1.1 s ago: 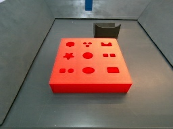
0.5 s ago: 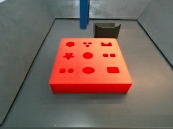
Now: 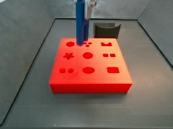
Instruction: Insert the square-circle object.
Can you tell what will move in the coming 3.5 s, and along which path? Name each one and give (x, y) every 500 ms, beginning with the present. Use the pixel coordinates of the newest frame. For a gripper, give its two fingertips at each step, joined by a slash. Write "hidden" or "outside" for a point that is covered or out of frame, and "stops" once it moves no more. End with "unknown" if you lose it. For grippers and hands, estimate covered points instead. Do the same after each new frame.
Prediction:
blue square-circle peg: (82, 23) (80, 34) (77, 43) (72, 45) (67, 47) (65, 51) (63, 54) (62, 56)
robot gripper: (88, 19)/(78, 17) (84, 31)/(77, 29) (80, 42)/(76, 39) (73, 45)/(71, 42) (66, 48)/(66, 44) (63, 51)/(64, 47) (62, 54)/(63, 51) (61, 57)/(62, 53)

